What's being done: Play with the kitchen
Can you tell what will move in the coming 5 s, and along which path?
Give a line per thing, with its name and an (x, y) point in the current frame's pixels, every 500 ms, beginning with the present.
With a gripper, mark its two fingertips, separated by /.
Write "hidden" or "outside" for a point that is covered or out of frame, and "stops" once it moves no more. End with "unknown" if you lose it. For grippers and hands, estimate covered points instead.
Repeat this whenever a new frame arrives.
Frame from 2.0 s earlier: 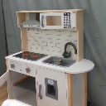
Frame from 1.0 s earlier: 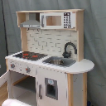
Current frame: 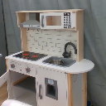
white robot gripper: outside outside outside outside outside outside outside (0, 27)/(4, 39) (3, 26)/(7, 37) (9, 24)/(12, 36) (14, 22)/(18, 35)

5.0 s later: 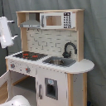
white robot gripper: (14, 22)/(18, 35) (20, 20)/(23, 33) (25, 19)/(28, 32) (30, 18)/(34, 31) (36, 18)/(39, 30) (41, 18)/(44, 29) (43, 20)/(45, 27) (48, 21)/(48, 23) (49, 19)/(49, 21) stops

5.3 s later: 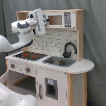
white robot gripper: (49, 20)/(49, 21) (48, 20)/(48, 21) (45, 17)/(46, 20) (42, 16)/(43, 22) (39, 14)/(40, 25) (32, 14)/(35, 27) (21, 18)/(25, 29) (13, 19)/(18, 30) (5, 21)/(11, 31) (0, 24)/(5, 33) outside

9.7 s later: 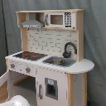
white toy oven door with window: (2, 90) (2, 90) (2, 90) (2, 91) (5, 92) (8, 92) (13, 92) (16, 92) (20, 91) (22, 90) (23, 90)
white robot gripper: outside outside outside outside outside (6, 88)/(6, 90) (13, 86)/(13, 87) (20, 85)/(20, 86) (26, 83)/(26, 84) (28, 80)/(28, 83) (26, 79)/(26, 84)

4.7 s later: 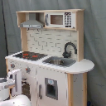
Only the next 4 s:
white robot gripper: (26, 79)/(26, 83) (25, 78)/(25, 85) (20, 76)/(21, 88) (15, 73)/(18, 86) (12, 71)/(15, 83) (8, 69)/(13, 81) (5, 68)/(11, 78) (2, 70)/(9, 79) (0, 73)/(7, 80)

